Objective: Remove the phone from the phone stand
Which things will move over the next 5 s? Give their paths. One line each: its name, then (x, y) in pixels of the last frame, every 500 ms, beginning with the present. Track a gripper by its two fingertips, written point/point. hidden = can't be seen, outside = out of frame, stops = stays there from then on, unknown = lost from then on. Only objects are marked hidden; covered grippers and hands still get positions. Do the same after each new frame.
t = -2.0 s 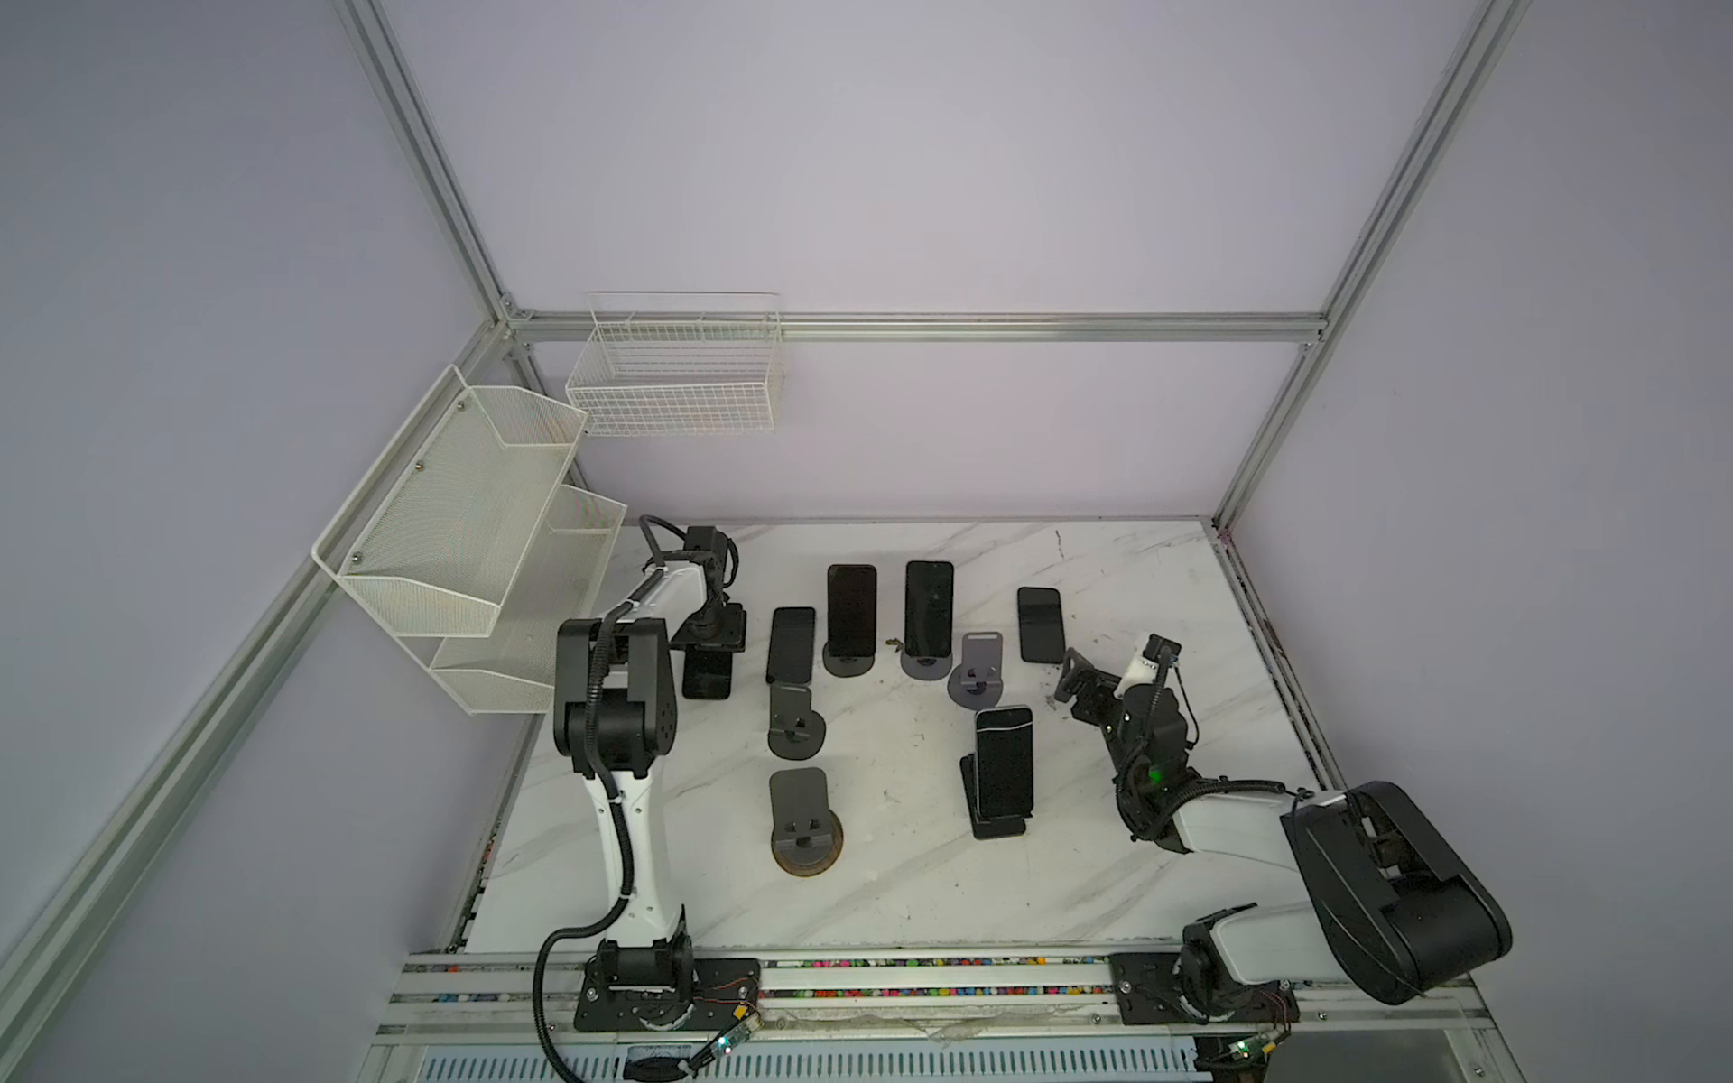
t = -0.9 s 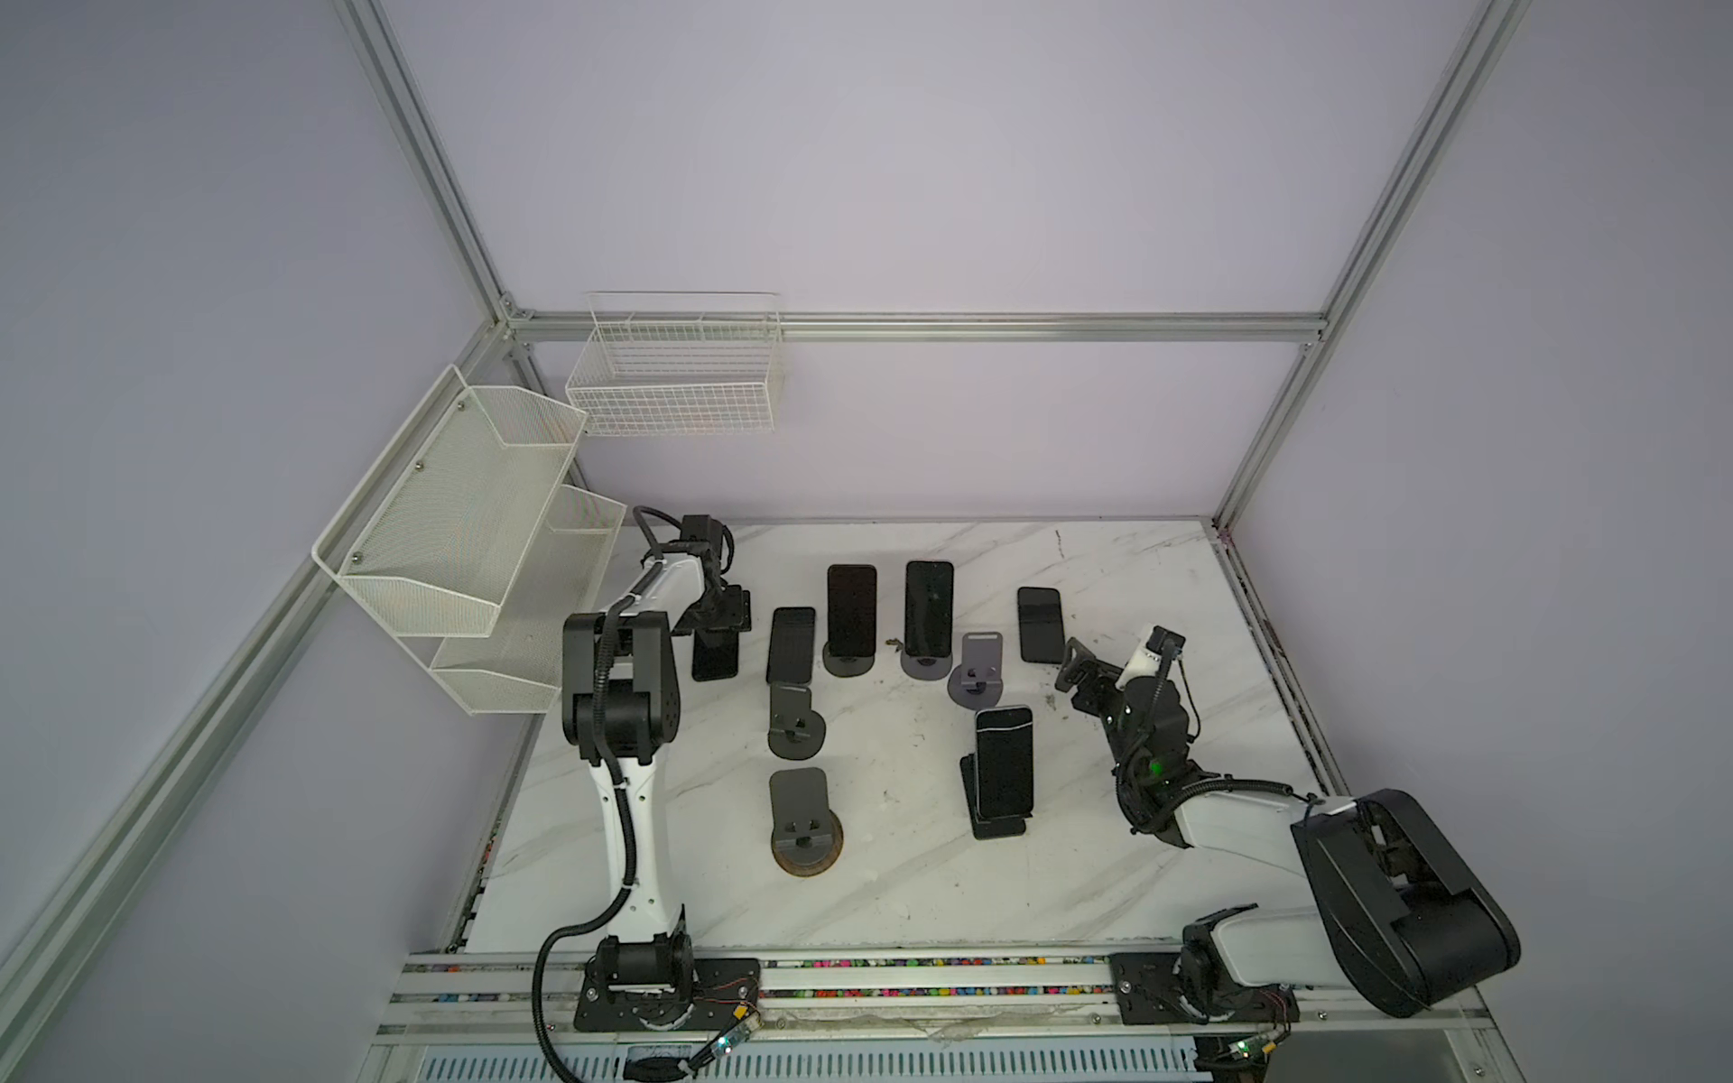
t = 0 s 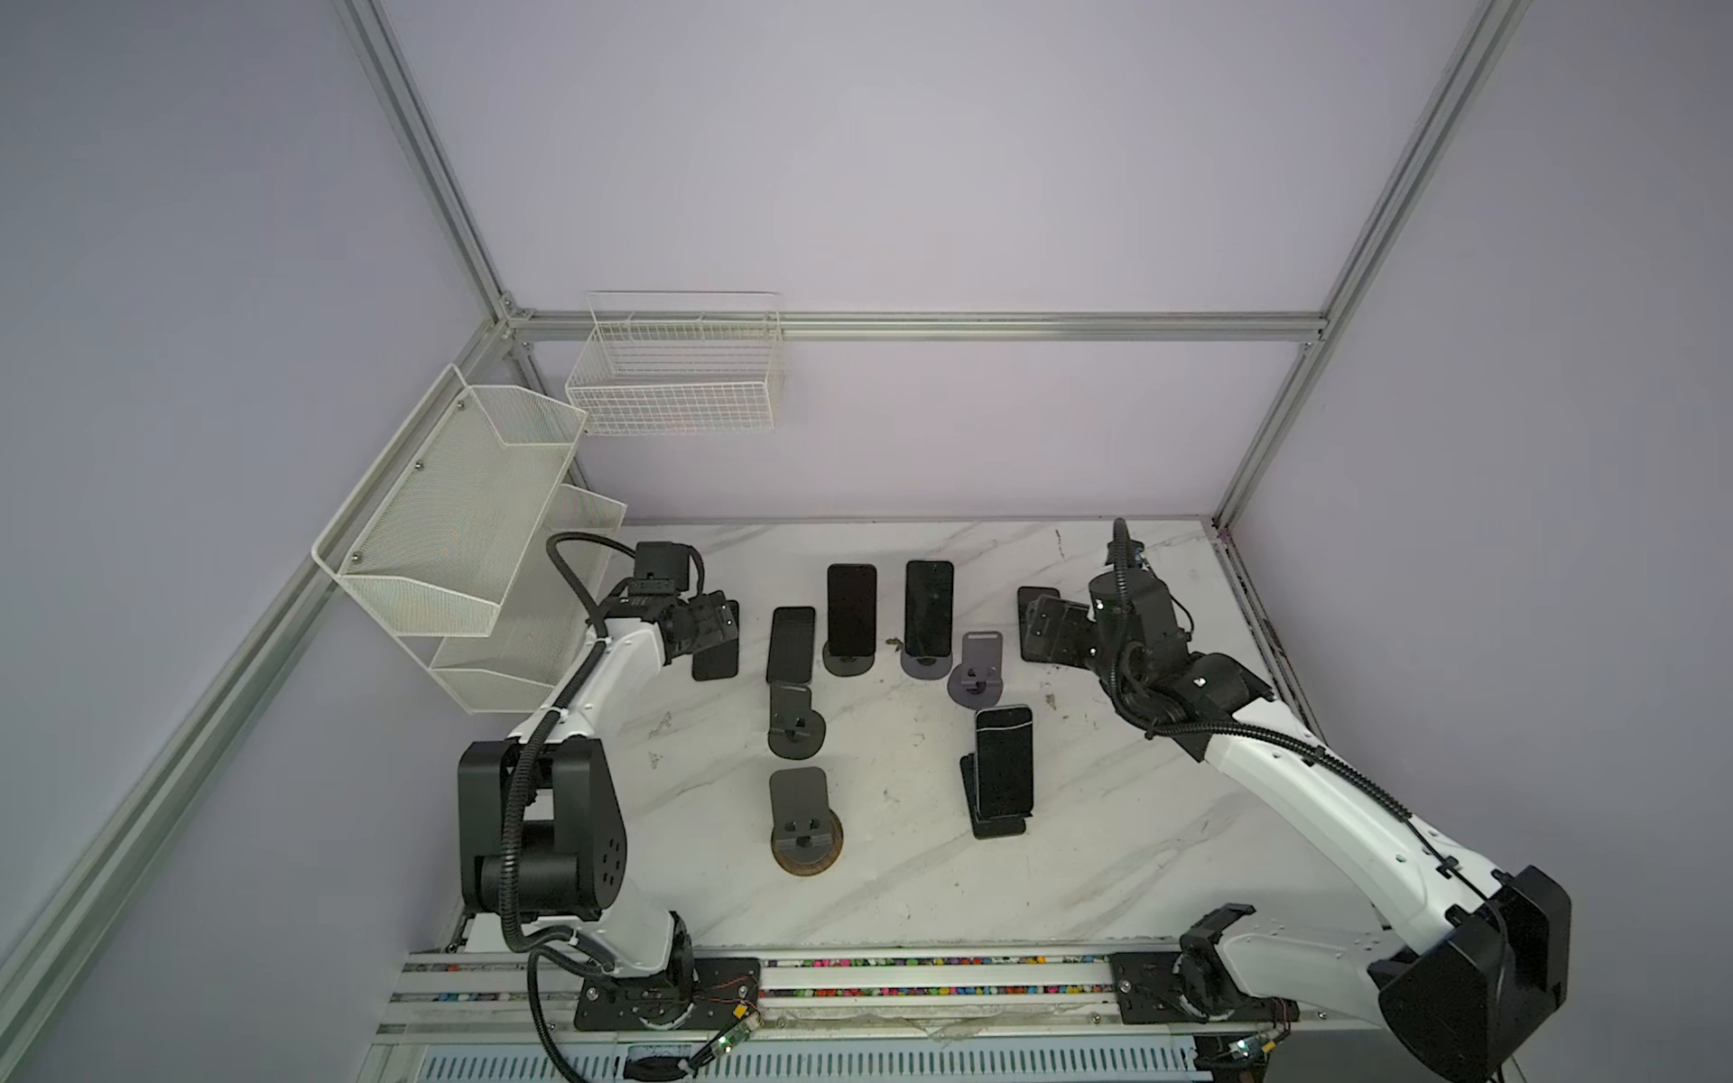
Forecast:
black smartphone: (1005, 761) (1005, 761) (1005, 761) (1005, 761) (1015, 746) (1026, 706) (1060, 655) (1066, 671) (1066, 714) (1065, 736) (1060, 733)
robot's right gripper: (1030, 609)/(1096, 624) (977, 698)/(1047, 698) (962, 728)/(1034, 725) (972, 735)/(1030, 737) (982, 731)/(1037, 735) (994, 682)/(1053, 679) (1040, 618)/(1094, 620) (1035, 638)/(1085, 638) (1037, 700)/(1086, 698) (1035, 718)/(1083, 716) (1031, 711)/(1079, 711)

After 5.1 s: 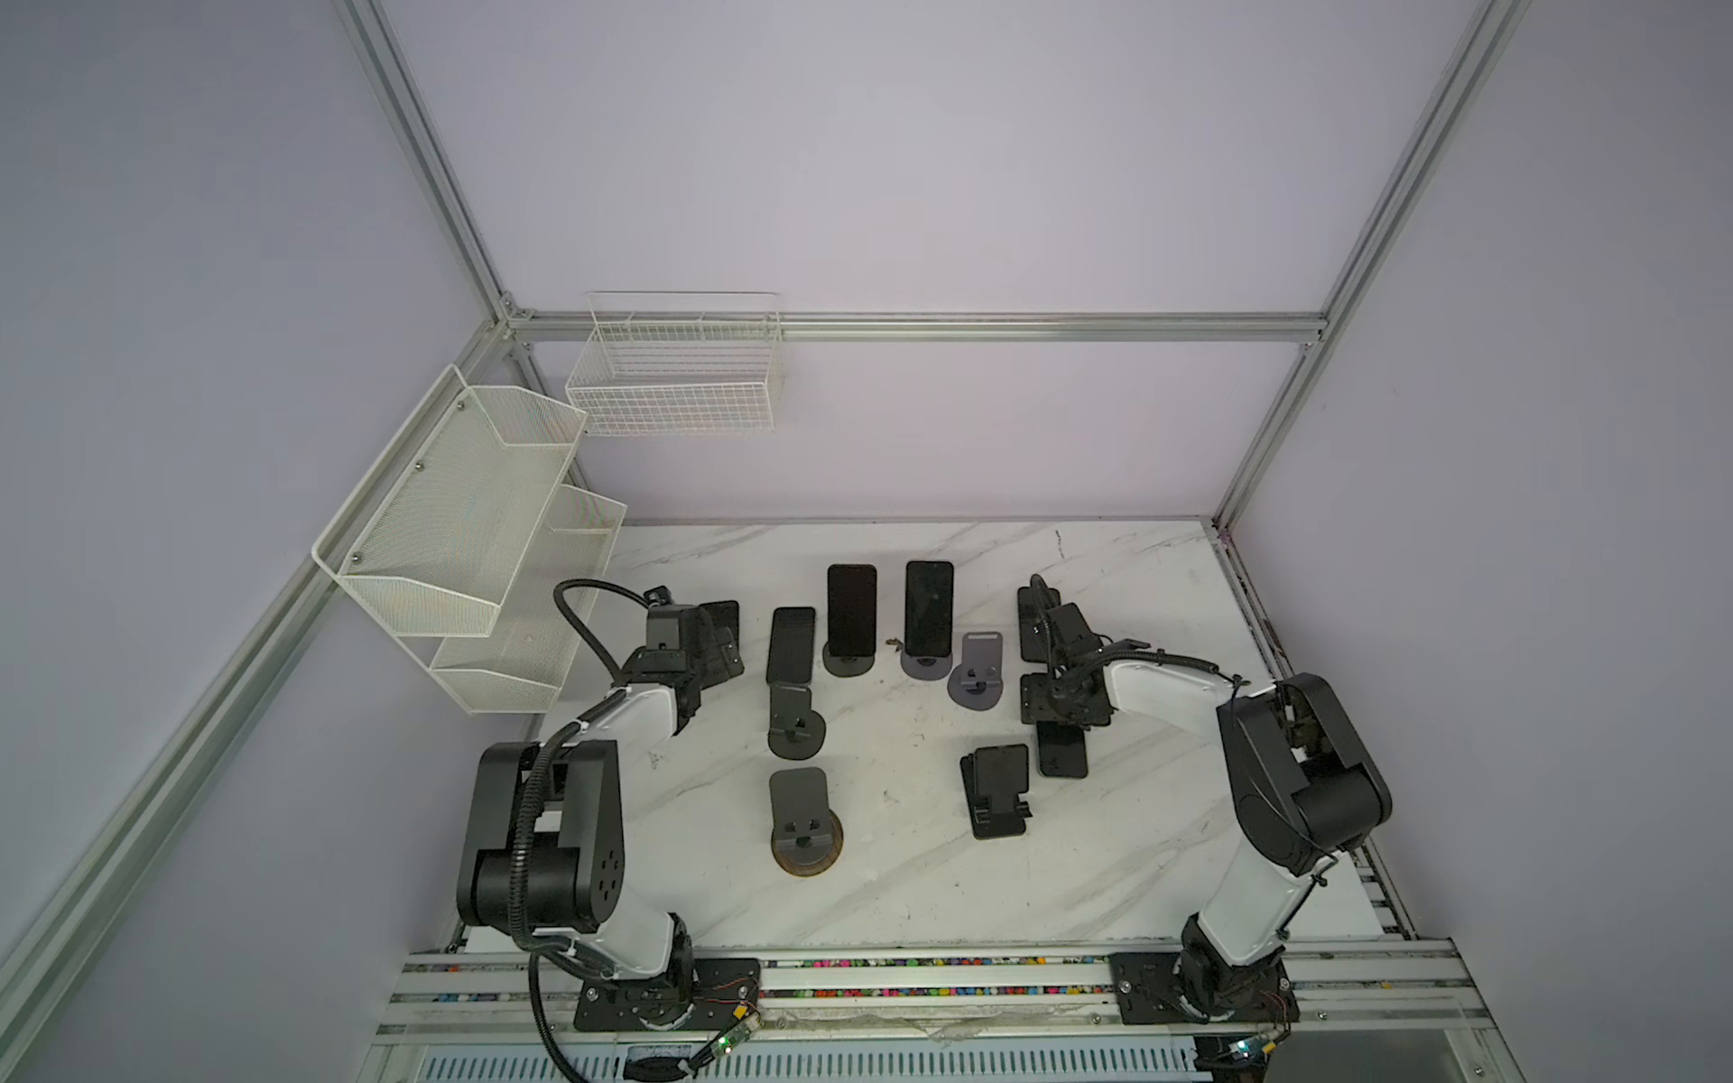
black smartphone: (929, 609) (929, 609) (929, 609) (929, 609) (929, 609) (929, 609) (929, 609) (929, 609) (934, 591) (980, 567) (997, 577)
robot's right gripper: (1030, 709)/(1079, 710) (1025, 699)/(1074, 702) (1025, 696)/(1074, 699) (1028, 695)/(1081, 699) (1003, 603)/(1056, 609) (902, 574)/(962, 574) (893, 578)/(954, 580) (902, 588)/(950, 590) (910, 578)/(959, 581) (954, 535)/(1006, 541) (1006, 526)/(1054, 535)

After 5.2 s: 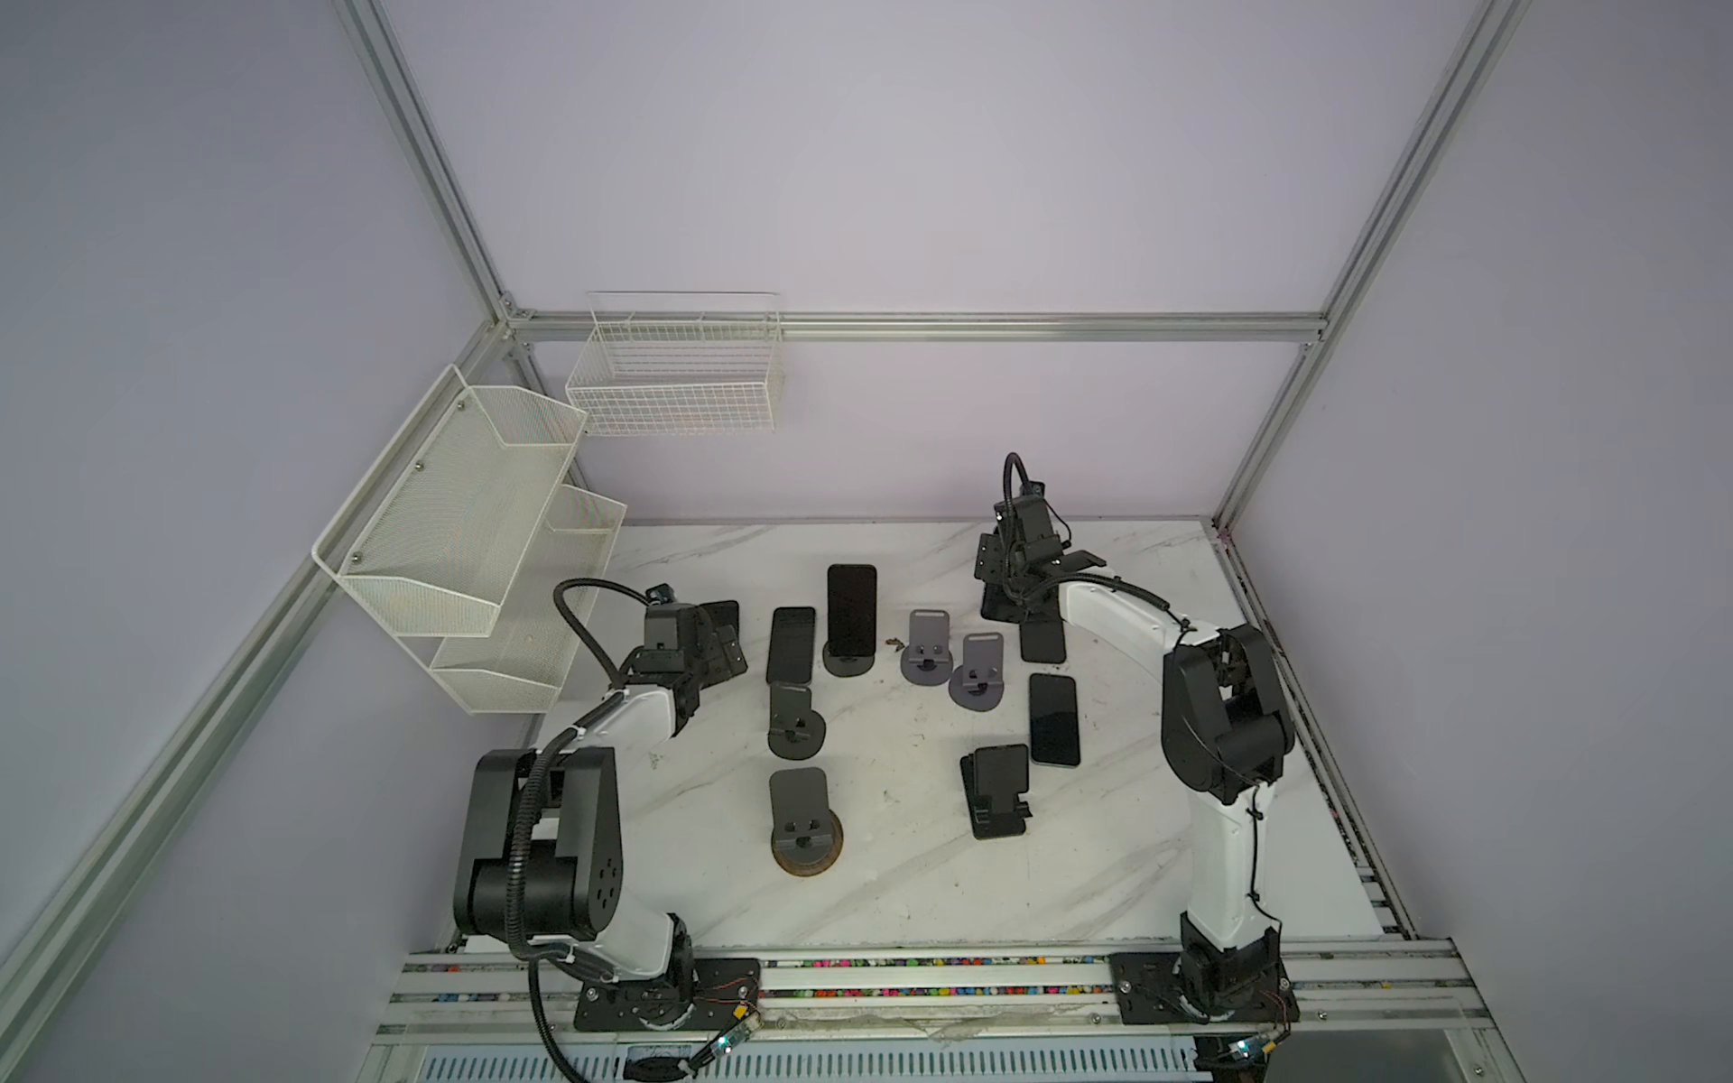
robot's right gripper: (987, 549)/(1032, 555) (969, 571)/(1012, 575) (968, 587)/(1011, 589) stops

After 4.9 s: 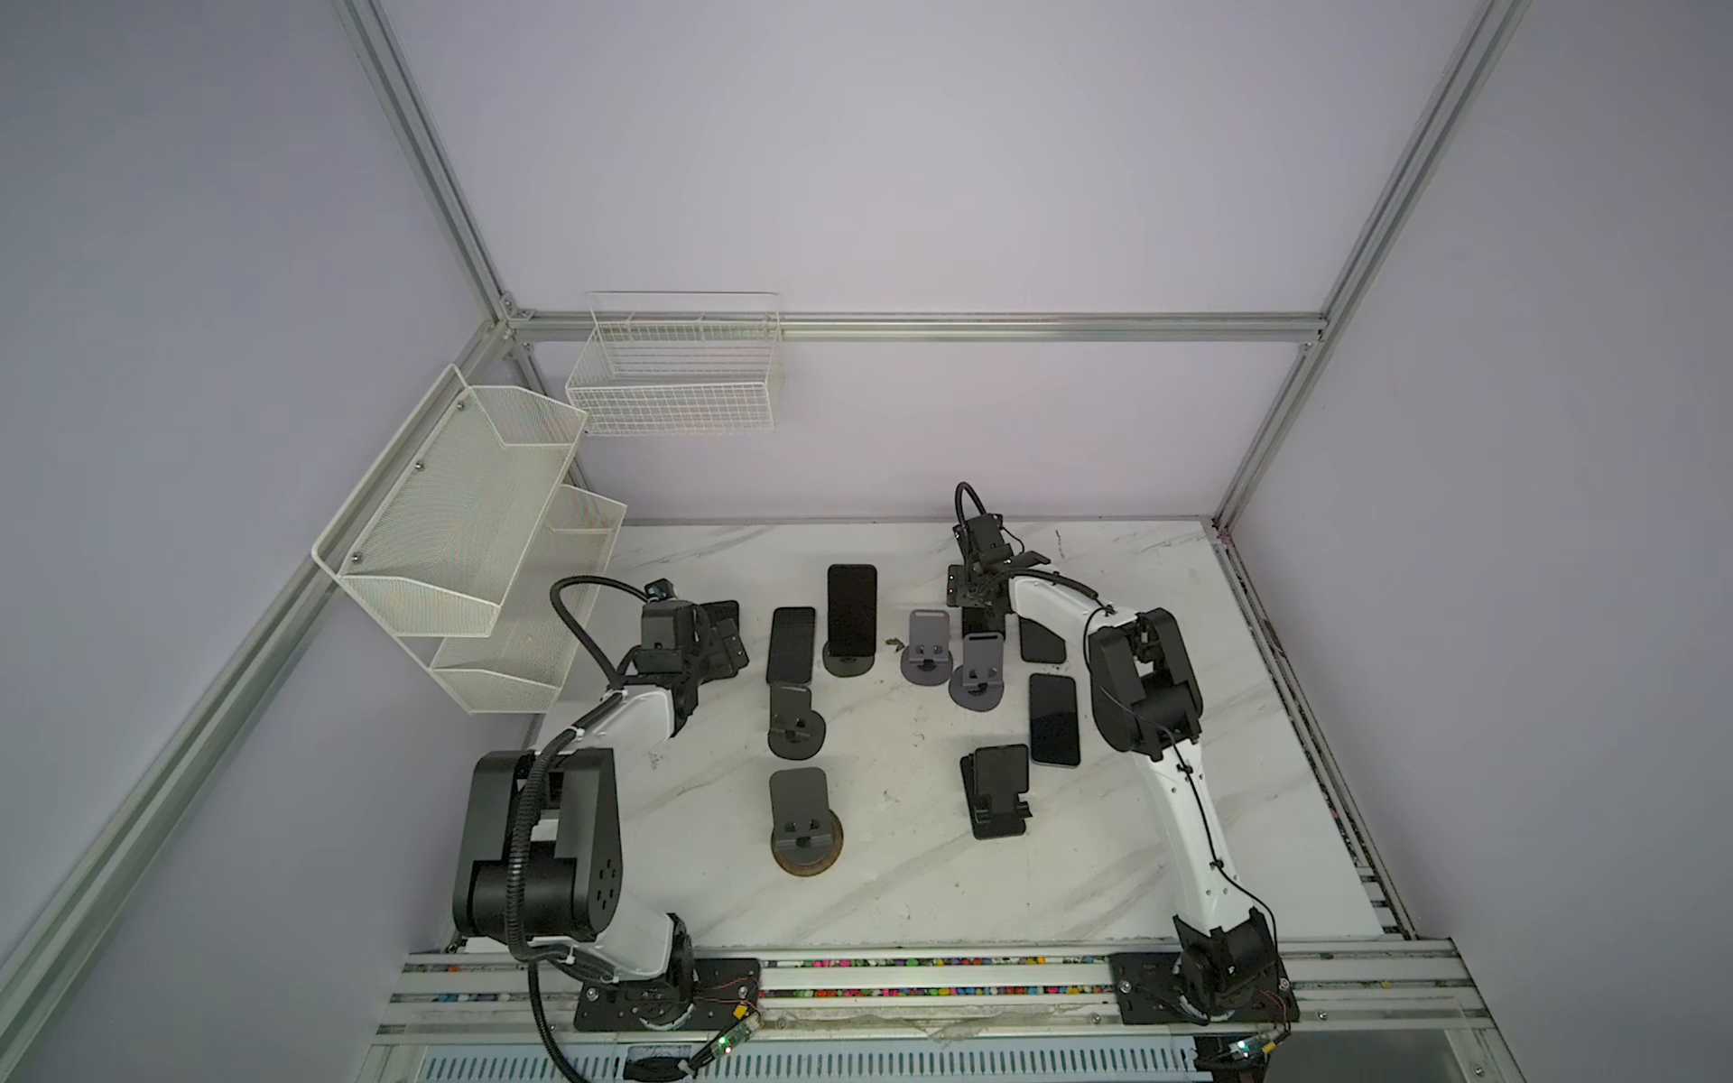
black smartphone: (853, 609) (853, 609) (853, 609) (853, 609) (853, 609) (853, 609) (853, 609) (854, 604) (877, 579) (980, 552) (1080, 551)
robot's right gripper: (958, 587)/(1007, 589) (952, 549)/(1005, 551) (890, 550)/(946, 552) (851, 574)/(907, 578) (826, 596)/(884, 598) (821, 593)/(875, 595) (823, 596)/(871, 596) (821, 593)/(870, 590) (821, 559)/(873, 555) (945, 498)/(996, 501) (1072, 523)/(1121, 533)

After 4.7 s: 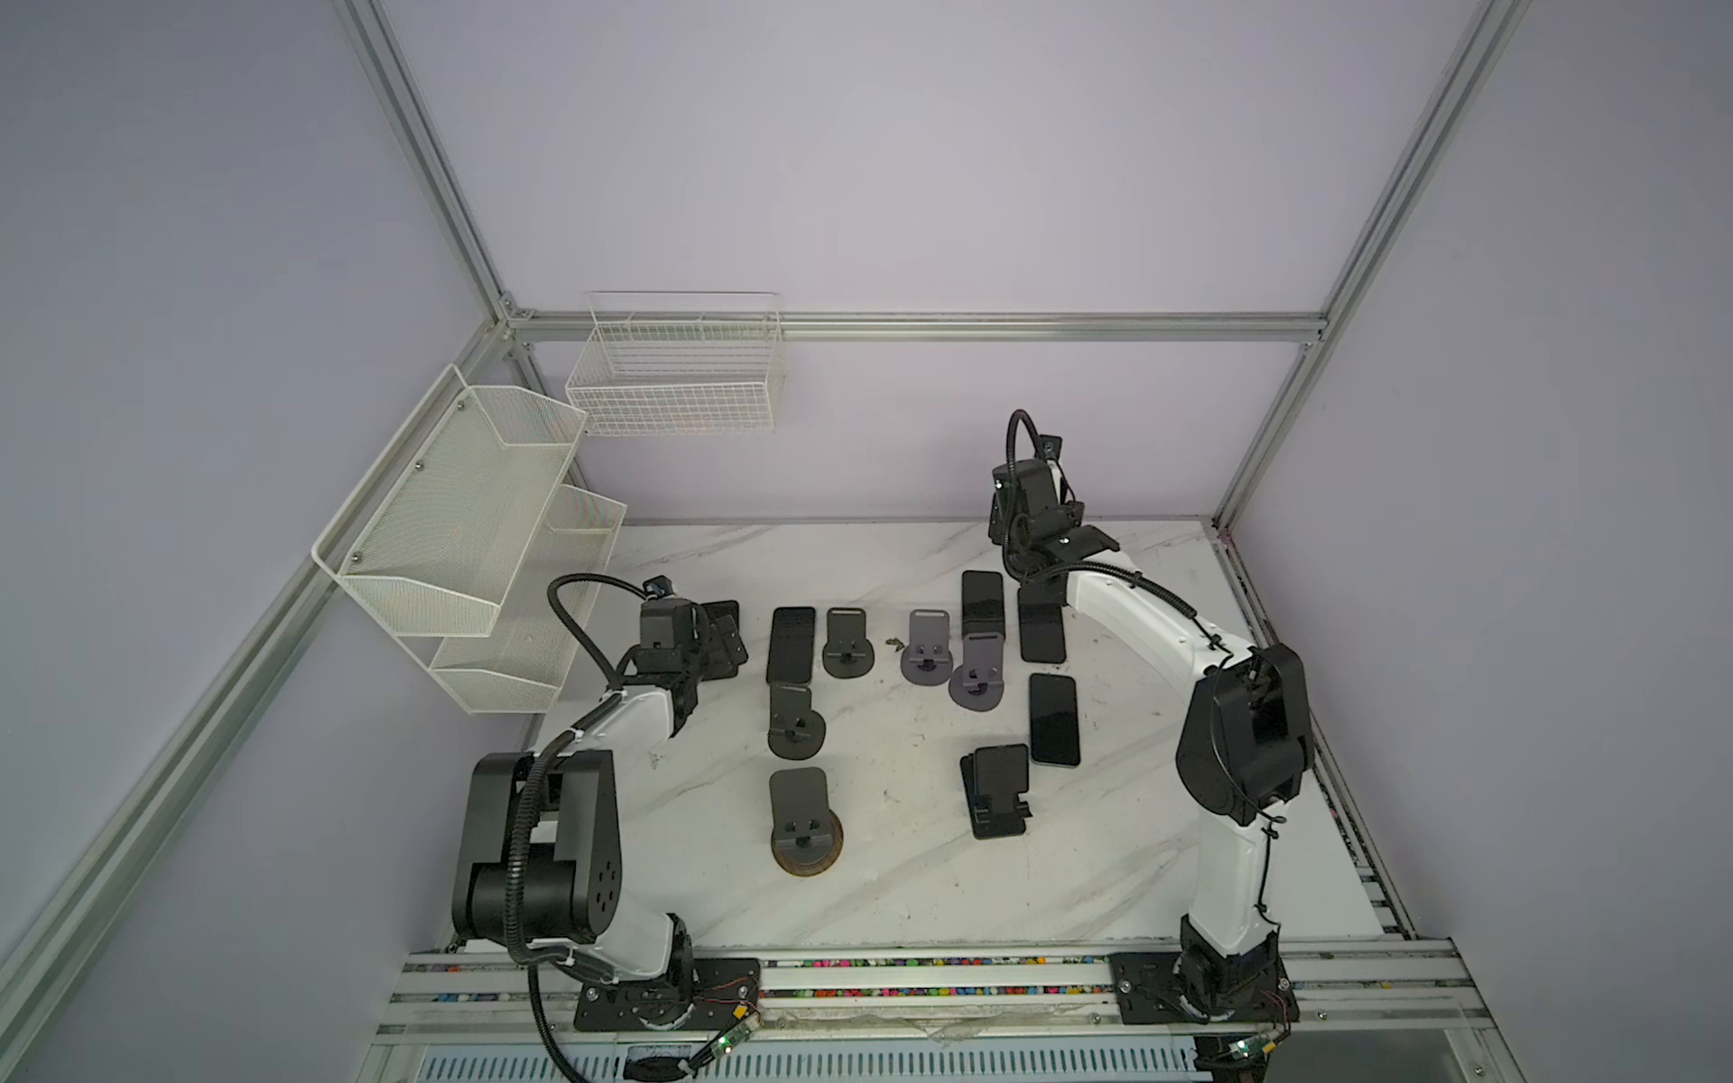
black smartphone: (1029, 539) (1098, 568) (1103, 600) (1105, 617) stops
robot's right gripper: (1012, 502)/(1062, 509) (1088, 545)/(1135, 553) (1085, 587)/(1131, 588) (1081, 608)/(1125, 607) (1078, 610)/(1122, 609) (1079, 610)/(1122, 613) (1080, 611)/(1123, 614) (1078, 611)/(1122, 614) (1077, 611)/(1123, 614) (1076, 611)/(1124, 615) (1118, 518)/(1178, 539)

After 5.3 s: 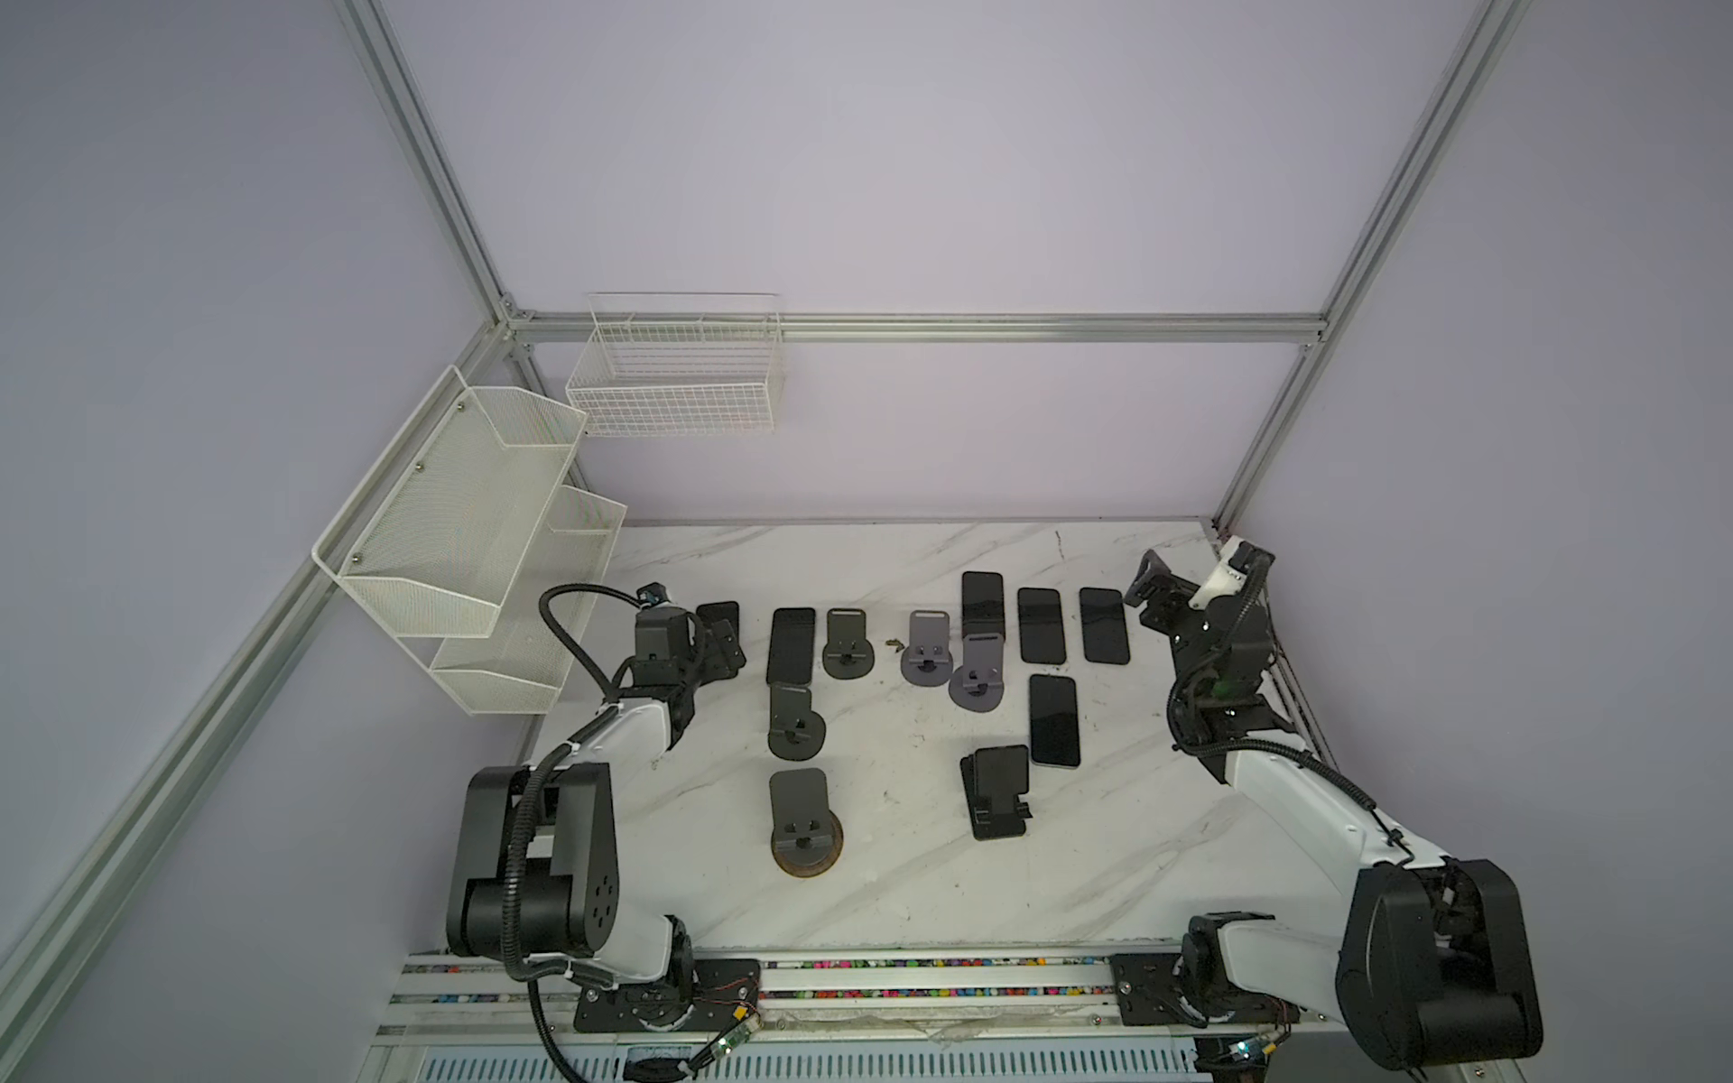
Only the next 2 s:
robot's right gripper: (1148, 553)/(1211, 578) (1107, 630)/(1172, 635) (1100, 616)/(1163, 621) stops

